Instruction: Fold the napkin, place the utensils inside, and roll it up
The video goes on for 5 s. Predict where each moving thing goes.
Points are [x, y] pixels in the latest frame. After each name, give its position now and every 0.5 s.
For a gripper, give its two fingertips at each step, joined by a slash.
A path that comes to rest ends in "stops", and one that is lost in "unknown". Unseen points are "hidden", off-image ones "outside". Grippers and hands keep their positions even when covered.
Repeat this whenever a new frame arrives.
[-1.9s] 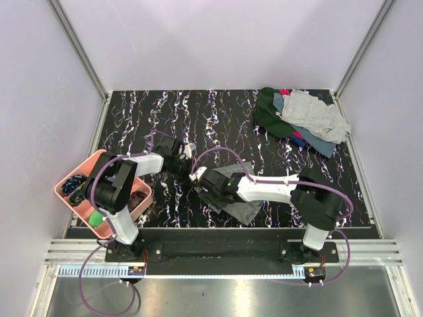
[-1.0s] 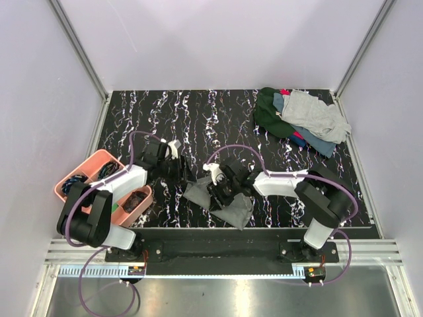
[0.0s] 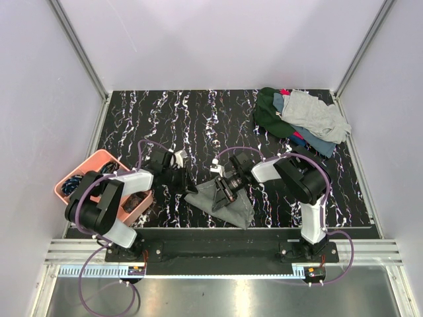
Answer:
robot's left gripper: [196, 192]/[197, 192] [196, 194]/[196, 194] [196, 194]/[196, 194] [196, 194]/[196, 194] [182, 188]/[192, 185] [185, 185]/[193, 183] [196, 184]/[202, 184] [200, 188]/[200, 188] stops
robot's right gripper: [213, 210]/[215, 210] [212, 202]/[222, 196] [207, 217]/[217, 198] [214, 214]/[219, 204] [215, 211]/[217, 208] [218, 209]/[220, 208] [221, 204]/[222, 204] [219, 200]/[223, 200] [217, 188]/[227, 179] [215, 210]/[224, 193] [218, 206]/[223, 198]

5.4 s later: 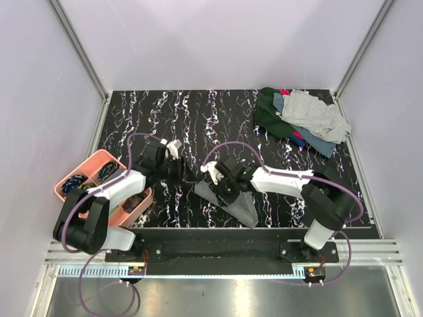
grey cloth napkin: [231, 201] [226, 204] [223, 205] stops
robot's left gripper: [192, 182]/[198, 180] [189, 182]/[195, 182] [190, 186]/[197, 185] [197, 193]/[197, 193] [197, 194]/[197, 194] [196, 195]/[196, 195] [188, 192]/[198, 189] [183, 187]/[194, 185] [190, 188]/[198, 188] [196, 190]/[198, 190] [197, 191]/[197, 191]
robot's right gripper: [220, 205]/[223, 201] [217, 204]/[218, 202] [215, 208]/[216, 207] [212, 208]/[216, 206] [206, 206]/[215, 191] [211, 215]/[220, 198] [214, 211]/[216, 207] [217, 210]/[218, 208] [216, 208]/[217, 208] [216, 208]/[217, 208] [214, 196]/[224, 190]

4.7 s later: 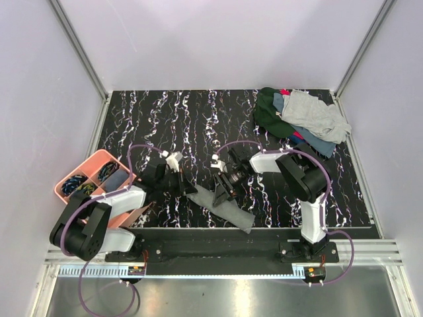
robot's left gripper: [197, 191]/[197, 191] [197, 191]/[197, 191] [196, 192]/[196, 192] [194, 192]/[195, 191] [183, 179]/[192, 177] [183, 190]/[192, 188] [190, 190]/[192, 190] [192, 191]/[192, 191] [193, 189]/[193, 189] [191, 188]/[193, 188] [187, 177]/[195, 174]
robot's right gripper: [214, 206]/[219, 206] [211, 208]/[223, 192] [217, 221]/[227, 202] [221, 216]/[226, 207] [217, 219]/[219, 217] [215, 214]/[216, 213] [215, 212]/[216, 212] [212, 201]/[222, 191] [209, 212]/[218, 193] [211, 210]/[218, 198] [210, 208]/[213, 205]

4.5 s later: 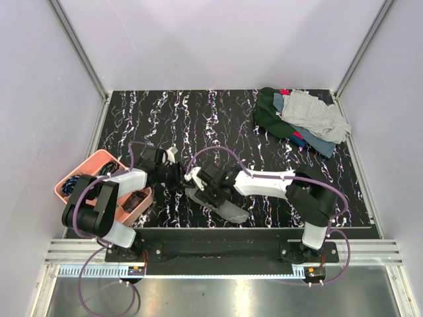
robot's left gripper: [190, 188]/[195, 186] [187, 178]/[195, 175] [193, 183]/[196, 182] [197, 185]/[197, 185] [197, 185]/[197, 185] [198, 180]/[199, 180] [192, 172]/[199, 169] [195, 182]/[198, 181] [198, 183]/[198, 183] stops
robot's right gripper: [212, 208]/[217, 199] [210, 208]/[212, 206] [210, 209]/[212, 207] [209, 205]/[222, 193] [211, 211]/[223, 196] [210, 208]/[217, 201] [209, 207]/[213, 205] [209, 208]/[213, 206] [208, 201]/[221, 191] [209, 212]/[221, 196] [210, 210]/[221, 197]

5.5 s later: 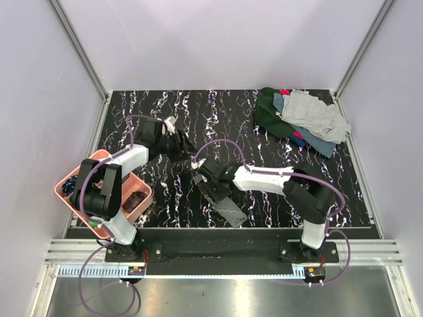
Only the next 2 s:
grey cloth napkin: [220, 201] [221, 173] [221, 155] stops
robot's left gripper: [190, 157]/[198, 153] [173, 142]/[181, 137] [164, 141]/[174, 137] [148, 137]/[166, 136] [136, 147]/[156, 147]
robot's right gripper: [213, 202]/[222, 195] [219, 171]/[227, 165] [211, 161]/[223, 152] [208, 131]/[226, 122] [257, 153]/[278, 151]

